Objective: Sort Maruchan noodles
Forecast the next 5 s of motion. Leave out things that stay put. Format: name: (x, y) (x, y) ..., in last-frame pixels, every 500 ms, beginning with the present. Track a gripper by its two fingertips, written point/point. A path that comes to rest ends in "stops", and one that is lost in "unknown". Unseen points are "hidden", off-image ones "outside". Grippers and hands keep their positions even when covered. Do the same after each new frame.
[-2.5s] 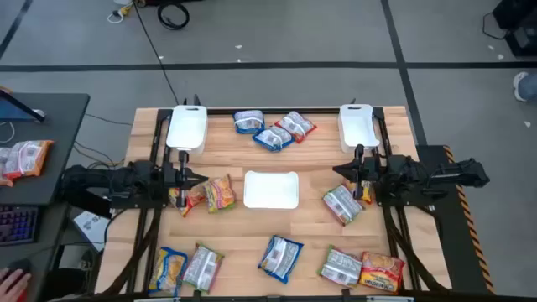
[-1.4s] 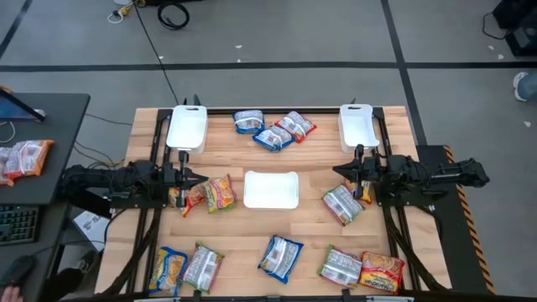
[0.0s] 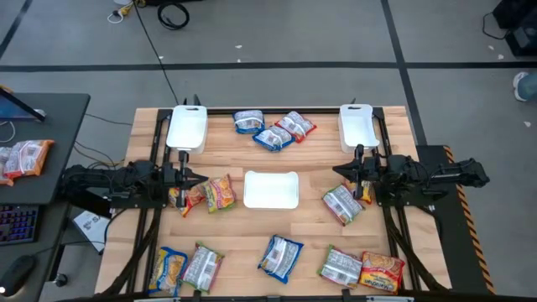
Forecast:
green and pink noodle packet with white label: (342, 204) (342, 204) (342, 204) (342, 204) (342, 204) (342, 204) (340, 205) (340, 206) (339, 203) (330, 196) (316, 186)
robot's right gripper: (332, 168)/(332, 167) (332, 168)/(332, 167) (332, 168)/(332, 167) (329, 175)/(329, 174) (319, 202)/(319, 201) (341, 207)/(342, 205) (339, 216)/(343, 205) (330, 224)/(334, 211) (333, 215)/(336, 204) (338, 194)/(338, 194) (316, 183)/(316, 183)

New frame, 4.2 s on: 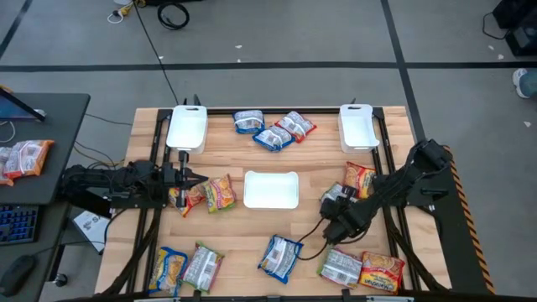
green and pink noodle packet with white label: (339, 201) (325, 192) (319, 188) (326, 193) (333, 199) (337, 194) (338, 190) (337, 190) (338, 190) (340, 191) (351, 198)
robot's right gripper: (335, 209)/(337, 204) (332, 185)/(332, 185) (307, 186)/(308, 186) (333, 224)/(333, 224) (338, 208)/(337, 208) (351, 193)/(348, 193) (335, 199)/(333, 190) (352, 212)/(351, 203) (333, 217)/(332, 207) (342, 208)/(343, 199) (345, 205)/(348, 196)

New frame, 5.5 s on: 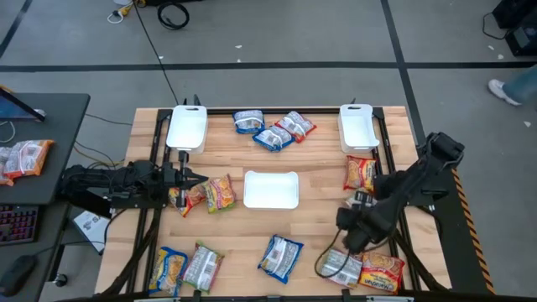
green and pink noodle packet with white label: (362, 206) (365, 206) (357, 209) (333, 214) (305, 203) (277, 193) (255, 184) (254, 183) stops
robot's right gripper: (353, 222)/(355, 214) (362, 219)/(362, 212) (363, 217)/(363, 216) (335, 214)/(335, 214) (282, 205)/(282, 205) (262, 187)/(262, 187) (257, 180)/(257, 180) (255, 178)/(256, 178) (254, 179)/(255, 179) (254, 179)/(254, 179) (256, 175)/(256, 175)

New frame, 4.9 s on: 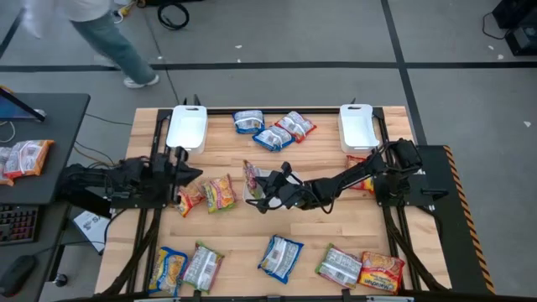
green and pink noodle packet with white label: (252, 180) (253, 180) (253, 182) (255, 184) (256, 185) (258, 185) (261, 185) (264, 186) stops
white plastic bin: (271, 190) (271, 188) (272, 187) (275, 184) (279, 183) (281, 185) (284, 186) stops
robot's left gripper: (205, 174)/(205, 174) (225, 194)/(225, 194) (241, 182)/(241, 182) (255, 207)/(255, 207) (251, 203)/(251, 203) (253, 186)/(253, 186) (254, 189)/(254, 189) (256, 189)/(256, 190) (255, 192)/(255, 192) (235, 196)/(235, 196) (219, 191)/(219, 192)
robot's right gripper: (255, 176)/(255, 176) (256, 176)/(257, 176) (258, 182)/(258, 182) (259, 182)/(259, 182) (260, 183)/(260, 183) (259, 188)/(261, 185) (274, 190)/(277, 180) (272, 193)/(274, 183) (270, 196)/(273, 187) (275, 184)/(279, 175) (269, 190)/(272, 179)

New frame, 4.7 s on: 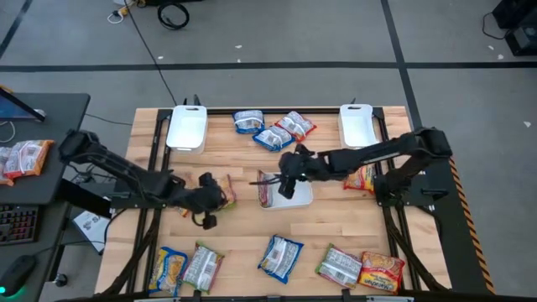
yellow and pink noodle packet: (220, 194) (220, 194) (224, 200) (227, 236) (228, 235) (240, 234) stops
green and pink noodle packet with white label: (203, 268) (203, 268) (203, 268) (202, 269) (204, 273) (211, 275) stops
robot's left gripper: (226, 204)/(226, 204) (217, 185)/(217, 186) (218, 203)/(218, 204) (205, 216)/(205, 217) (203, 247)/(203, 249) (243, 247)/(243, 248) (233, 209)/(233, 210) (217, 234)/(217, 235) (221, 237)/(221, 238) (224, 233)/(224, 235) (227, 237)/(227, 239)
robot's right gripper: (274, 175)/(279, 165) (269, 205)/(271, 193) (273, 239)/(270, 226) (271, 259)/(270, 246) (270, 262)/(269, 249) (267, 257)/(267, 244) (268, 261)/(268, 248) (267, 258)/(266, 246) (251, 265)/(251, 252) (235, 263)/(237, 251) (240, 251)/(243, 240)

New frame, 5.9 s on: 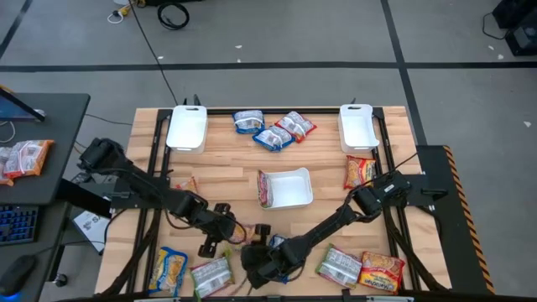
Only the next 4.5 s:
green and pink noodle packet with white label: (264, 189) (264, 189) (264, 189) (264, 189) (264, 192) (263, 197) (261, 202) (258, 203) (254, 202) (251, 201)
yellow and pink noodle packet: (244, 236) (253, 234) (267, 218) (281, 203) (284, 199) (278, 203) (273, 206) (267, 207) (260, 204) (256, 203)
white plastic bin: (285, 189) (285, 189) (285, 189) (285, 189) (284, 194) (283, 202) (282, 211) (277, 213) (271, 212) (267, 211)
robot's left gripper: (228, 238)/(228, 240) (230, 229)/(230, 230) (232, 226)/(232, 227) (236, 210)/(236, 211) (241, 180)/(242, 181) (248, 182)/(248, 183) (264, 186)/(264, 187) (265, 187)/(265, 188) (250, 184)/(251, 185) (251, 186)/(251, 187)
robot's right gripper: (246, 249)/(246, 247) (256, 244)/(256, 243) (270, 232)/(270, 230) (290, 206)/(290, 205) (303, 182)/(303, 181) (294, 197)/(294, 196) (281, 208)/(280, 207) (264, 206)/(264, 206) (257, 199)/(256, 197) (256, 194)/(254, 188)

